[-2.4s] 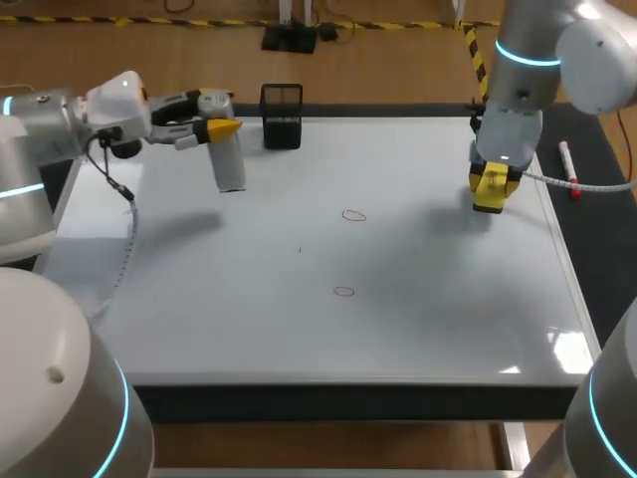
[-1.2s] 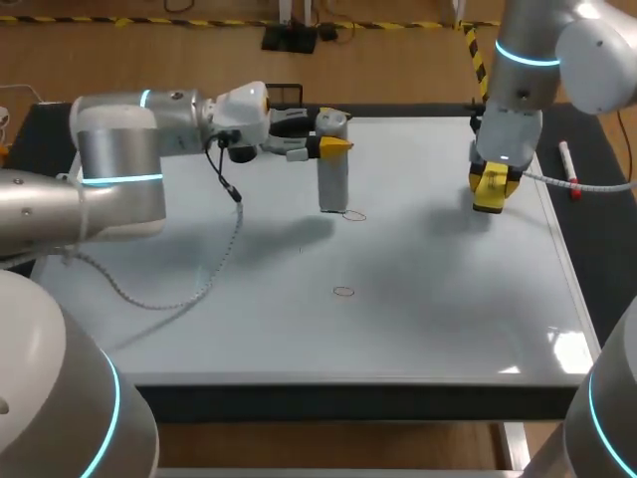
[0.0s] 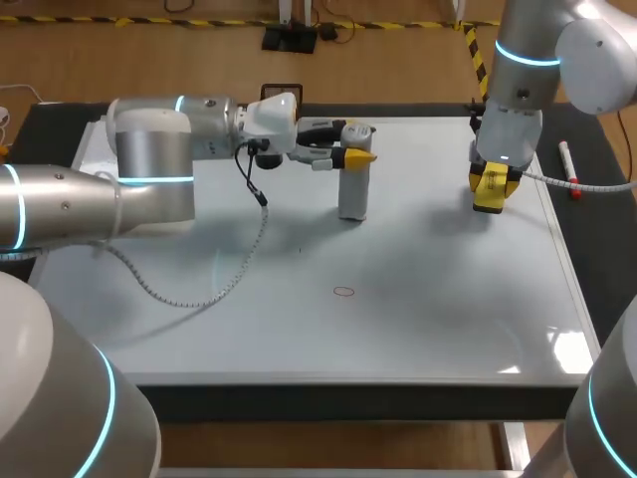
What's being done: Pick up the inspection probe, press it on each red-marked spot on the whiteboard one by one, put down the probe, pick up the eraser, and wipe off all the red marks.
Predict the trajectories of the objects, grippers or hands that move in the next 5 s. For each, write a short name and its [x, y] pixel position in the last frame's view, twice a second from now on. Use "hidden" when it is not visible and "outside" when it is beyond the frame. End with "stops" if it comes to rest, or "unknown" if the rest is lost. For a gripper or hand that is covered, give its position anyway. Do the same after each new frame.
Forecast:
gray inspection probe: [354, 171] [354, 172] [355, 169] [335, 156] [309, 140] [258, 139] [207, 137] [182, 140] stops
yellow whiteboard eraser: [491, 186] [491, 186] [491, 186] [491, 186] [491, 186] [491, 186] [491, 186] [491, 186] [476, 185] [415, 195] [365, 203]
robot's left gripper: [367, 141] [367, 143] [367, 141] [359, 118] [321, 106] [267, 105] [213, 102] [186, 105] stops
robot's right gripper: [492, 189] [492, 189] [492, 189] [492, 189] [492, 189] [492, 189] [492, 189] [492, 189] [477, 188] [413, 197] [363, 205]

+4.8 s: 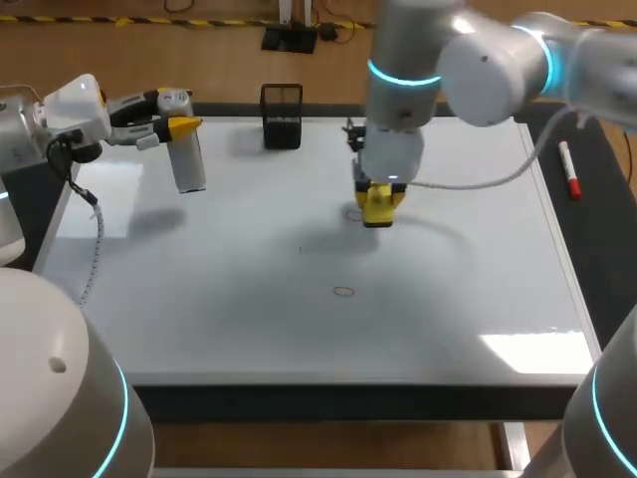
yellow whiteboard eraser: [378, 200] [345, 206] [329, 211] [330, 215] [345, 213] [366, 209] [394, 195] [422, 181] [445, 170] [451, 170] [457, 169]
robot's right gripper: [379, 203] [346, 209] [330, 215] [331, 218] [346, 217] [367, 214] [376, 209] [405, 179] [450, 172] [460, 173] [460, 173]

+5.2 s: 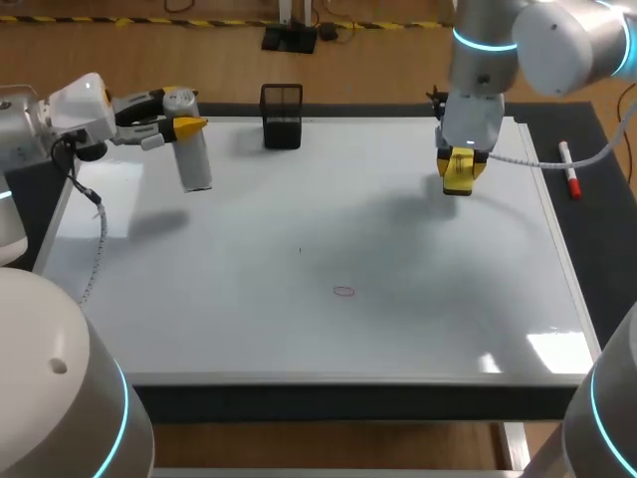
gray inspection probe: [188, 140] [222, 152] [268, 182] [303, 214] [327, 237] [339, 248] [348, 250] [350, 249] [351, 249] [346, 242] [320, 209]
robot's left gripper: [192, 105] [228, 117] [279, 147] [314, 179] [340, 203] [353, 215] [362, 218] [365, 219] [365, 220] [366, 217] [332, 179]

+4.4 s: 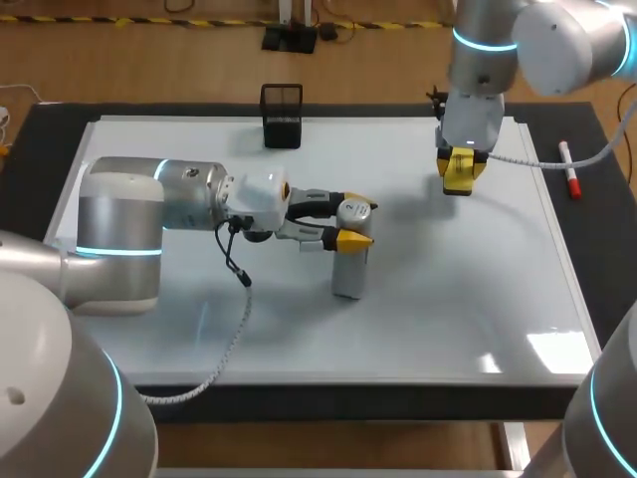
gray inspection probe: [351, 249] [326, 216] [274, 191] [221, 170] [198, 165] stops
yellow whiteboard eraser: [460, 169] [460, 169] [460, 169] [460, 169] [460, 169] [460, 169] [433, 189] [400, 214] [368, 243] [335, 274] [316, 288]
robot's left gripper: [366, 219] [342, 187] [283, 156] [226, 135] [198, 127] stops
robot's right gripper: [460, 173] [460, 173] [460, 173] [460, 173] [460, 173] [460, 173] [441, 184] [400, 217] [364, 249] [336, 277] [317, 290]

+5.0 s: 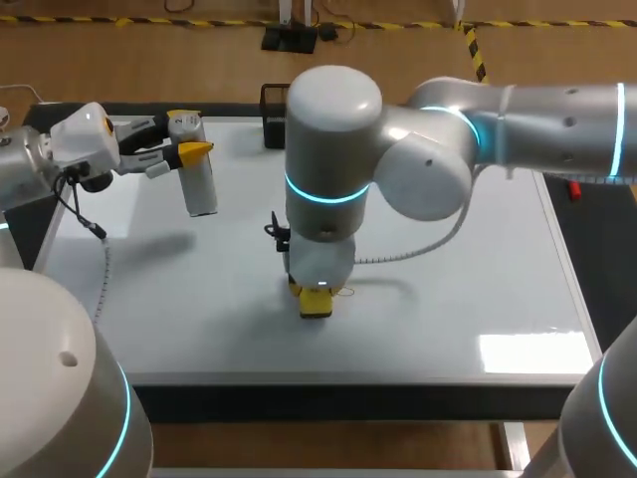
yellow whiteboard eraser: [316, 288] [315, 291] [331, 288] [348, 285] [364, 282] [378, 261] [383, 258] [382, 229] [377, 193] [369, 164] [363, 150]
robot's right gripper: [317, 290] [316, 295] [331, 293] [360, 292] [365, 285] [379, 260] [383, 261] [381, 237] [377, 194] [368, 166] [366, 148]

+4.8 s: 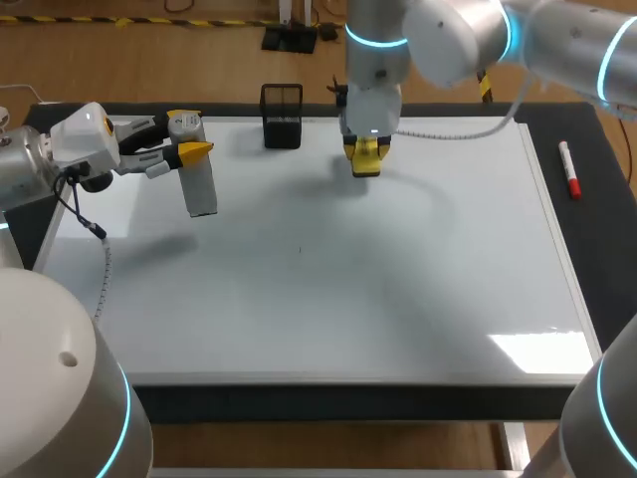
yellow whiteboard eraser: [366, 152] [358, 145] [350, 138] [346, 136] [341, 139] stops
robot's right gripper: [366, 155] [362, 144] [351, 141] [347, 139] [344, 139] [351, 134] [374, 125] [397, 114] [410, 97] [420, 78] [420, 77]

